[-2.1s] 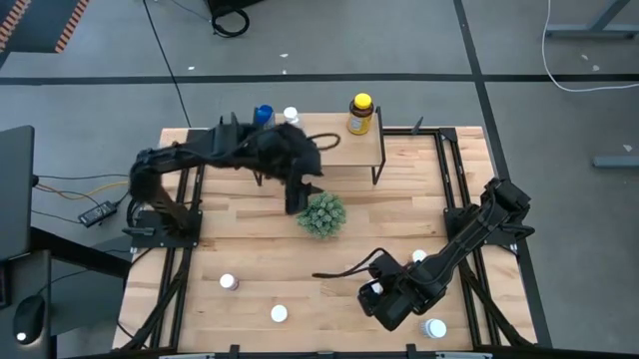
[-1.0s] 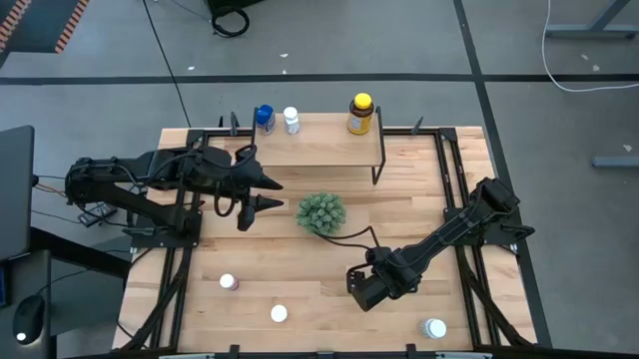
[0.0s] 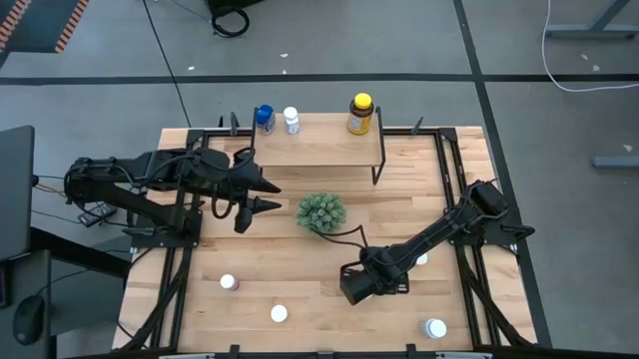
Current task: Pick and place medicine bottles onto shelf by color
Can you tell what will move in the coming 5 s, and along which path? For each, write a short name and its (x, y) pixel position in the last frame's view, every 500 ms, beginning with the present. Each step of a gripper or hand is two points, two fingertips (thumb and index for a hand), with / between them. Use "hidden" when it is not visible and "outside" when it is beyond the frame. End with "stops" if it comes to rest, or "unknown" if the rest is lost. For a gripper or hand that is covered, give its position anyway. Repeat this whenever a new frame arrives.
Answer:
white bottle with blue label: hidden hidden hidden (359, 267) (348, 226) (333, 175) (318, 124) (319, 133) (321, 143) (316, 152) (311, 158)
robot's left gripper: (281, 192)/(281, 205) (281, 192)/(281, 205) (281, 192)/(281, 205) (276, 190)/(277, 203) (265, 181)/(266, 194) (263, 176)/(265, 188) (262, 173)/(265, 185) (262, 142)/(267, 153) (291, 142)/(295, 153) (298, 138)/(302, 148) (300, 124)/(305, 134)
robot's right gripper: (359, 287)/(378, 289) (360, 291)/(377, 292) (361, 290)/(375, 291) (353, 278)/(366, 276) (333, 200)/(344, 194) (327, 146)/(337, 140) (324, 127)/(333, 120) (333, 129)/(342, 123) (326, 146)/(335, 140) (324, 159)/(334, 152) (313, 162)/(322, 155)

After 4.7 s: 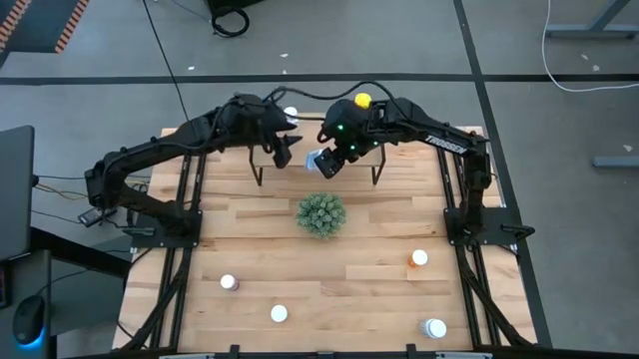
white bottle with blue label: (316, 160) (308, 158) (307, 155) (310, 153) (316, 143) (319, 136) (321, 129) (322, 123) stops
robot's left gripper: (297, 128)/(302, 138) (301, 127)/(306, 137) (305, 135)/(309, 145) (304, 139)/(308, 149) (304, 141)/(308, 151) (290, 134)/(295, 144) (277, 129)/(282, 138) (281, 132)/(284, 140) stops
robot's right gripper: (322, 164)/(331, 157) (312, 162)/(321, 155) (314, 156)/(322, 149) (311, 149)/(320, 142) (314, 132)/(323, 126) (326, 116)/(336, 110) (320, 123)/(330, 117) (321, 116)/(331, 111) stops

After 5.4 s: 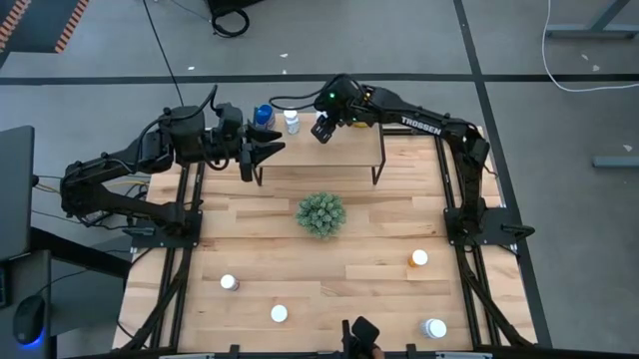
human hand: (373, 357)/(376, 349) (375, 357)/(378, 348) (396, 355)/(405, 343) (422, 357)/(430, 347) outside outside outside outside outside (432, 357)/(438, 349) (424, 357)/(430, 351)
robot's left gripper: (282, 135)/(285, 144) (282, 135)/(285, 144) (282, 135)/(285, 144) (282, 135)/(285, 145) (283, 142)/(285, 152) (280, 147)/(282, 157) (273, 150)/(275, 160) stops
robot's right gripper: (319, 121)/(327, 112) (320, 119)/(329, 109) (330, 83)/(342, 73) (358, 86)/(373, 80) (358, 96)/(377, 91) (356, 101)/(375, 96) (359, 100)/(373, 96) (359, 112)/(372, 107) (358, 104)/(371, 99) (354, 87)/(374, 81) (351, 98)/(371, 92)

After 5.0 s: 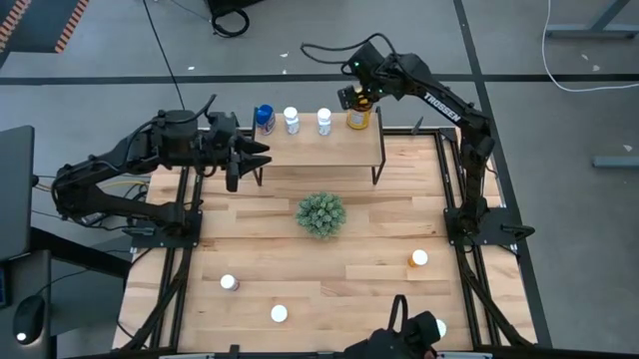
robot's left gripper: (270, 149)/(272, 159) (266, 148)/(268, 158) (266, 148)/(268, 158) (266, 148)/(268, 158) (260, 157)/(262, 167) (244, 189)/(246, 199) (237, 221)/(237, 232) (236, 259)/(234, 284) (226, 271)/(223, 295) (229, 270)/(228, 294) (230, 271)/(229, 293)
robot's right gripper: (351, 98)/(371, 92) (352, 100)/(371, 94) (356, 100)/(369, 97) (353, 105)/(368, 101) (352, 98)/(371, 94) (337, 128)/(355, 119) (325, 202)/(338, 182) (345, 257)/(358, 234) (356, 265)/(371, 243) (352, 257)/(368, 236) (352, 257)/(367, 235)

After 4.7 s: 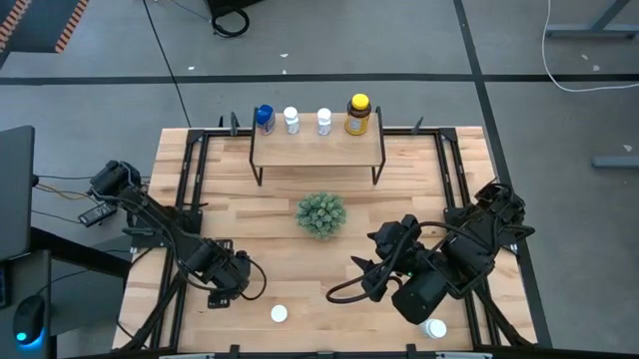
robot's left gripper: (229, 269)/(228, 291) (230, 271)/(230, 292) (230, 278)/(231, 289) (235, 265)/(236, 276) (262, 184)/(266, 194) (257, 149)/(262, 159) (267, 139)/(273, 148) (266, 139)/(273, 147) (265, 138)/(273, 145) (261, 142)/(270, 149) (259, 139)/(268, 148)
robot's right gripper: (352, 257)/(367, 235) (352, 257)/(367, 235) (352, 258)/(368, 236) (352, 257)/(368, 236) (351, 256)/(367, 235) (344, 239)/(361, 220) (340, 229)/(357, 211) stops

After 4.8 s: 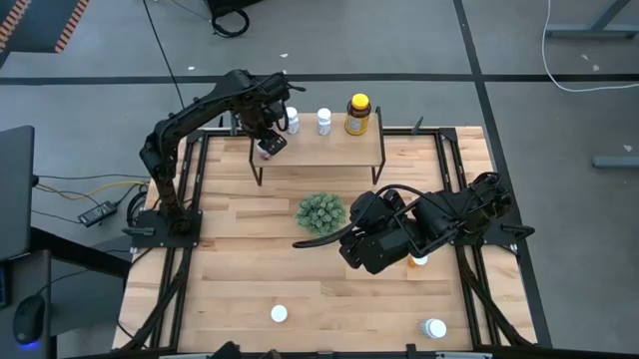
robot's left gripper: (261, 141)/(269, 149) (257, 138)/(268, 149) (260, 140)/(271, 152) (262, 130)/(273, 143) (280, 139)/(288, 154) (272, 226)/(275, 243) (278, 294)/(277, 315) (272, 298)/(268, 320) (282, 305)/(273, 331) (284, 303)/(275, 328) (285, 304)/(278, 324)
robot's right gripper: (340, 232)/(357, 213) (340, 231)/(357, 213) (340, 231)/(357, 212) (340, 232)/(357, 213) (344, 243)/(360, 223) (357, 271)/(371, 248) (363, 281)/(376, 257) (359, 273)/(374, 251) stops

